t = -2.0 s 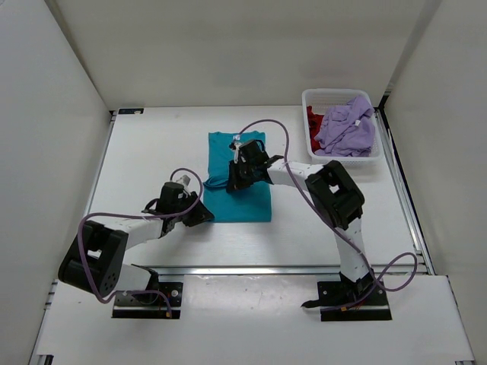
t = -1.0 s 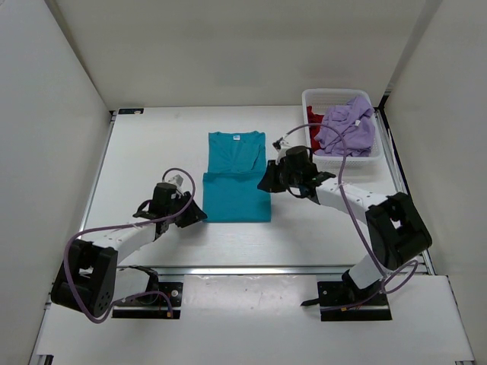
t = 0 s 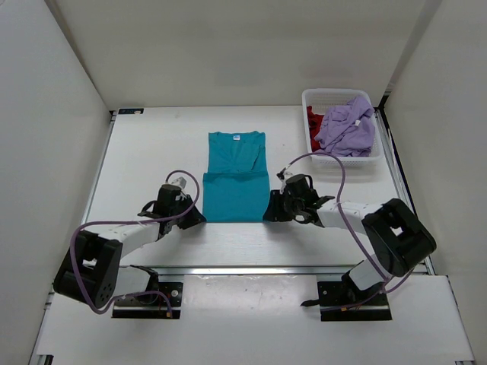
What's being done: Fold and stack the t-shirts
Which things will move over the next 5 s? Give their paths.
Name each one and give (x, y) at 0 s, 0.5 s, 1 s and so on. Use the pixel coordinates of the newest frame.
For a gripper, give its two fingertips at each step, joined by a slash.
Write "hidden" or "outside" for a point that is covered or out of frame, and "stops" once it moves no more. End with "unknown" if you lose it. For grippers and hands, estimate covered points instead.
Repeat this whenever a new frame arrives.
teal t-shirt: (237, 179) (240, 186) (245, 192) (251, 173) (252, 160) (250, 162) (242, 178) (243, 183) (245, 179) (150, 147) (132, 130)
robot's left gripper: (204, 219)/(204, 219) (204, 223)/(204, 223) (207, 191)/(207, 191) (219, 151)/(219, 151) (212, 139)/(219, 133) (234, 177)/(238, 175) (219, 200)/(225, 197) (202, 195)/(214, 189) (226, 177)/(226, 177) (132, 160)/(132, 160) (127, 145)/(127, 145)
robot's right gripper: (264, 217)/(269, 217) (264, 233)/(266, 233) (269, 200)/(270, 200) (281, 158)/(283, 159) (275, 137)/(287, 139) (270, 168)/(272, 168) (266, 198)/(268, 198) (267, 202)/(271, 202) (269, 207)/(273, 206) (268, 210)/(271, 210) (264, 220)/(267, 219)

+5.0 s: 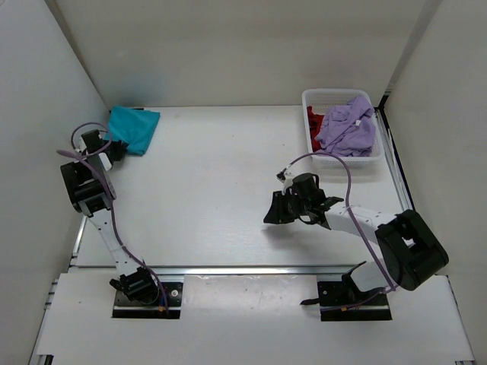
purple t-shirt: (347, 129) (347, 129) (347, 129) (347, 129) (346, 129) (299, 121) (240, 164) (226, 213) stops
robot's left gripper: (127, 145)/(127, 145) (128, 159)/(130, 142) (212, 152)/(213, 151) (244, 222)/(247, 222) (244, 221)/(247, 221) (224, 204)/(228, 203) (177, 192)/(181, 188) (188, 199)/(194, 195) (188, 222)/(198, 220) (176, 202)/(184, 197) (174, 201)/(184, 193)
robot's right gripper: (264, 220)/(267, 219) (264, 200)/(273, 200) (322, 136)/(324, 136) (352, 121)/(361, 126) (350, 116)/(352, 117) (300, 56)/(302, 56) (284, 101)/(285, 101) (276, 169)/(288, 171) (290, 211)/(296, 211) (219, 227)/(231, 219) (218, 227)/(228, 219)

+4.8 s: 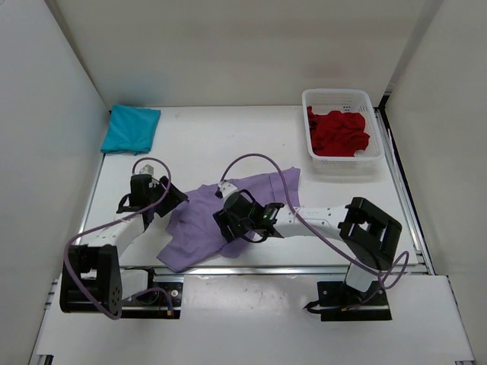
purple t-shirt: (224, 215) (224, 215) (224, 215) (224, 215) (229, 213) (245, 212) (249, 213) (248, 197) (247, 160) (239, 183) (239, 183)
robot's left gripper: (175, 204)/(186, 196) (166, 199)/(172, 189) (162, 199)/(168, 190) (168, 199)/(173, 190) (176, 198)/(185, 188) (188, 198)/(192, 194) (185, 209)/(199, 202) (195, 187)/(195, 187) (155, 134)/(155, 134) (153, 172)/(160, 163) (142, 192)/(146, 187)
robot's right gripper: (223, 233)/(237, 223) (193, 204)/(206, 196) (185, 203)/(196, 196) (196, 203)/(198, 201) (235, 199)/(237, 198) (300, 221)/(302, 221) (309, 217)/(311, 218) (285, 175)/(287, 176) (291, 116)/(293, 116) (304, 224)/(311, 225) (285, 211)/(287, 211)

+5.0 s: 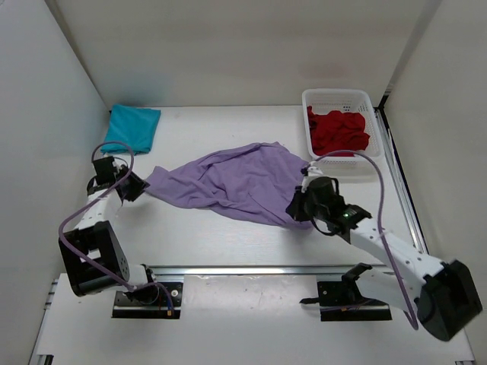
robot's left gripper: (143, 189)/(147, 184) (139, 199)/(144, 190) (143, 186)/(147, 179) (141, 181)/(145, 174) (137, 183)/(142, 176) (140, 185)/(145, 179) (140, 186)/(145, 180) (143, 183)/(143, 183) (144, 177)/(144, 177) (143, 181)/(143, 180) (143, 182)/(145, 180)
robot's right gripper: (287, 210)/(289, 210) (277, 221)/(279, 221) (274, 227)/(276, 226) (273, 228)/(275, 227) (272, 228)/(275, 227) (272, 227)/(274, 227) (272, 227)/(274, 226) (271, 227)/(274, 226) (269, 216)/(275, 215) stops

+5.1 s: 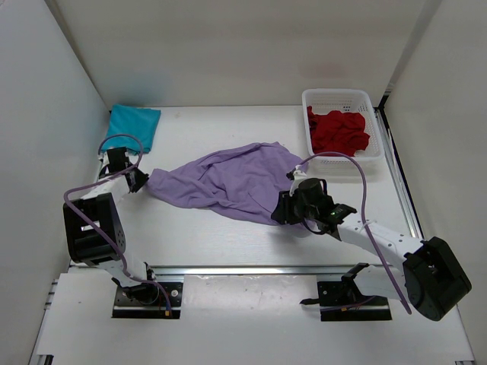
robot's left gripper: (143, 183)/(145, 180) (144, 183)/(145, 182) (142, 185)/(145, 182) (144, 183)/(144, 183) (145, 174)/(145, 174) (159, 201)/(159, 201) (161, 205)/(161, 205) (161, 207)/(161, 207) (159, 206)/(159, 206) (162, 205)/(162, 205) (163, 200)/(163, 200)
robot's right gripper: (272, 216)/(279, 214) (271, 218)/(277, 216) (270, 218)/(277, 217) (270, 220)/(277, 218) (272, 218)/(278, 216) (270, 187)/(279, 186) (253, 198)/(261, 195) (248, 192)/(256, 190) (251, 192)/(254, 191) (261, 185)/(262, 185) (272, 219)/(273, 218)

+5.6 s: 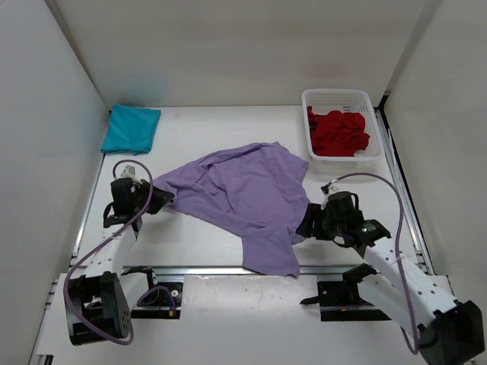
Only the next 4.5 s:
purple t-shirt: (247, 198) (243, 194) (242, 186) (242, 183) (242, 183) (242, 176) (241, 168) (240, 164) (238, 142) (236, 103)
robot's left gripper: (172, 194)/(172, 194) (178, 193)/(178, 193) (163, 164)/(163, 164) (186, 184)/(186, 184) (190, 191)/(190, 191) (192, 191)/(192, 191) (147, 108)/(147, 108) (148, 102)/(148, 102) (142, 55)/(142, 55) (117, 86)/(117, 86)
robot's right gripper: (296, 233)/(308, 234) (287, 205)/(291, 206) (282, 169)/(294, 172) (307, 230)/(321, 233) (306, 229)/(315, 231) (309, 231)/(311, 232) (333, 110)/(336, 110) (323, 79)/(325, 79) (324, 42)/(326, 42) (328, 77)/(330, 77)

